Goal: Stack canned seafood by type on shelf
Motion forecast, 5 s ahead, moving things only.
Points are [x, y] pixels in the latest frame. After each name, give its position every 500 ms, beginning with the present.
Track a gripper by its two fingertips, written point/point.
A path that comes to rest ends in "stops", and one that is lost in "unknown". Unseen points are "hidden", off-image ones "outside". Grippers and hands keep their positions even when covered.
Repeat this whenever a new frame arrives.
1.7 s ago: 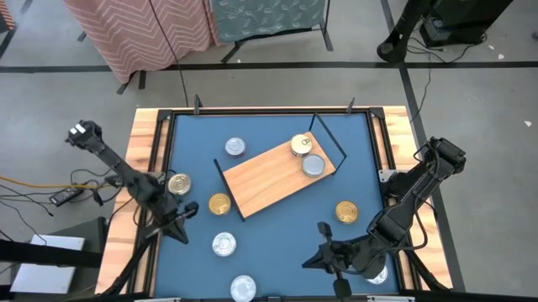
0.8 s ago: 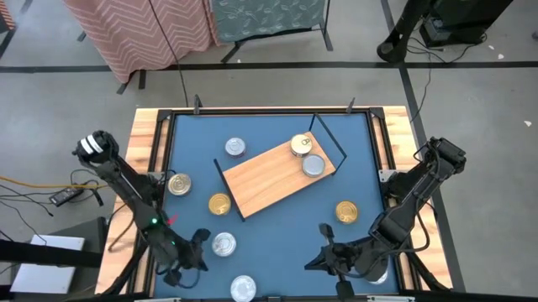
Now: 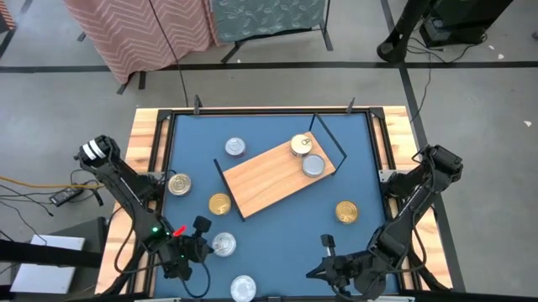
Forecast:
silver can with turquoise label: [224, 244] [223, 244] [223, 244] [218, 245] [207, 246] [204, 254] stops
robot's left gripper: [213, 251]/[213, 252] [214, 249]/[214, 249] [216, 246]/[216, 246] [212, 245]/[212, 245] [204, 242]/[204, 242] [203, 237]/[203, 237] [200, 236]/[198, 243] [208, 269]/[201, 278] [213, 253]/[207, 264] [200, 258]/[191, 276] [194, 264]/[184, 281]
robot's right gripper: [307, 276]/[306, 276] [308, 269]/[308, 269] [308, 269]/[308, 268] [309, 271]/[309, 270] [309, 271]/[309, 271] [309, 271]/[309, 271] [308, 271]/[308, 271] [304, 265]/[304, 264] [302, 263]/[302, 263] stops

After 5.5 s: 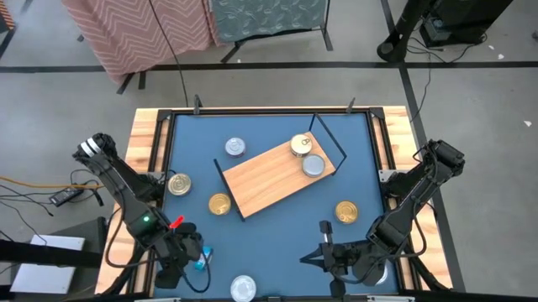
silver can with turquoise label: [203, 258] [203, 259] [204, 260] [212, 261] [212, 264] [209, 266] [209, 265] [209, 265] [221, 253] [227, 245] [231, 239]
robot's left gripper: [192, 257]/[186, 276] [194, 256]/[199, 272] [199, 262]/[206, 277] [205, 264]/[214, 278] [201, 273]/[206, 281] [200, 276]/[200, 276] [191, 280]/[191, 280] [195, 278]/[195, 278] [215, 269]/[215, 269] [220, 250]/[220, 250] [222, 237]/[222, 237]
robot's right gripper: [300, 261]/[300, 260] [306, 254]/[306, 253] [314, 260]/[314, 259] [317, 265]/[317, 264] [317, 266]/[317, 266] [316, 270]/[316, 269] [315, 270]/[315, 269] [317, 273]/[316, 272] [322, 281]/[322, 280] stops

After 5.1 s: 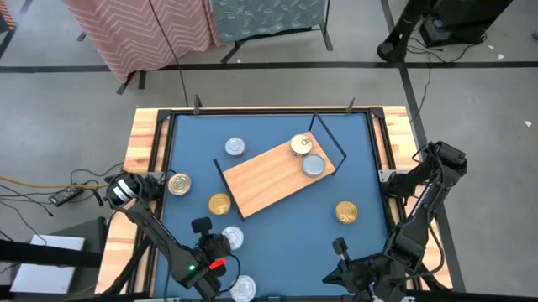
silver can with turquoise label: [232, 237] [232, 238] [231, 238] [231, 238] [231, 238] [226, 239] [220, 240] [216, 243] [217, 247] [221, 246] [224, 246]
robot's left gripper: [221, 236]/[221, 236] [227, 240]/[227, 240] [232, 270]/[232, 270] [222, 250]/[222, 250] [217, 251]/[217, 251] [221, 243]/[221, 243] [222, 243]/[222, 243] [216, 239]/[216, 239] [210, 229]/[210, 230] [213, 223]/[215, 233] [213, 226]/[215, 246]
robot's right gripper: [324, 282]/[323, 281] [325, 282]/[324, 281] [329, 286]/[328, 285] [332, 289]/[332, 289] [332, 288]/[332, 287] [329, 285]/[329, 285] [329, 285]/[329, 284] [329, 286]/[329, 285] [329, 286]/[329, 285] stops

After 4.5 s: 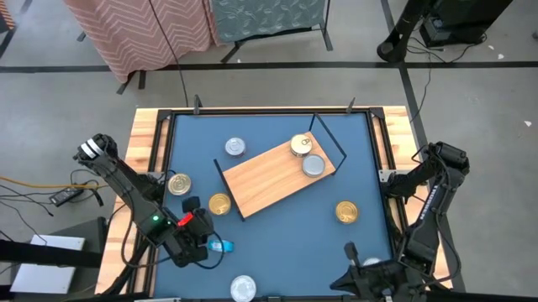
silver can with turquoise label: [221, 246] [224, 246] [224, 246] [224, 245] [227, 248] [235, 254] [248, 248] [259, 224] [270, 199] [284, 185] [292, 182]
robot's left gripper: [213, 223]/[215, 233] [213, 226]/[215, 246] [217, 237]/[218, 257] [221, 236]/[222, 252] [226, 246]/[225, 255] [234, 250]/[234, 259] [254, 251]/[252, 261] [262, 211]/[261, 222] [271, 179]/[271, 188] [285, 185]/[283, 193] [293, 174]/[292, 182]

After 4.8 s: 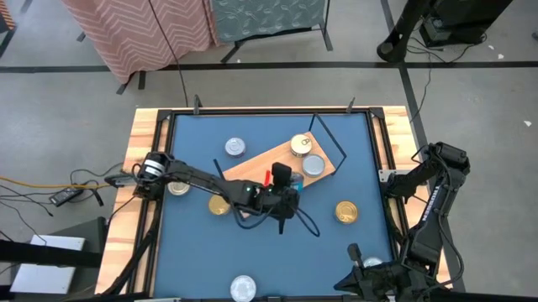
robot's left gripper: [293, 178]/[292, 185] [293, 172]/[292, 180] [293, 176]/[293, 184] [293, 175]/[293, 184] [293, 177]/[294, 186] [293, 176]/[293, 189] [289, 179]/[289, 193] [290, 205]/[287, 217] [239, 235]/[240, 246] [207, 262]/[207, 272] [212, 252]/[214, 262]
robot's right gripper: [335, 289]/[335, 288] [338, 291]/[338, 291] [342, 294]/[341, 293] [343, 295]/[342, 294] [343, 295]/[343, 294] [343, 296]/[343, 295] [343, 297]/[343, 296] [343, 296]/[342, 295] [330, 285]/[330, 284] [315, 277]/[315, 276] [310, 280]/[309, 279]

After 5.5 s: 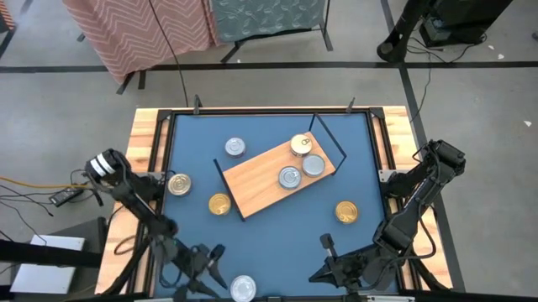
robot's left gripper: [225, 291]/[218, 300] [200, 231]/[194, 239] [198, 217]/[194, 226] [197, 214]/[193, 223] [192, 193]/[190, 203] [188, 209]/[185, 217] [197, 206]/[196, 215] [201, 207]/[200, 212] [213, 227]/[213, 228] [215, 231]/[215, 231] [215, 231]/[215, 232]
robot's right gripper: [310, 282]/[309, 281] [309, 281]/[309, 280] [296, 263]/[296, 262] [297, 266]/[297, 265] [293, 259]/[293, 258] [293, 253]/[293, 253] [296, 239]/[296, 238] [308, 234]/[308, 233] [312, 238]/[312, 238] [311, 238]/[311, 238] [329, 224]/[329, 223]

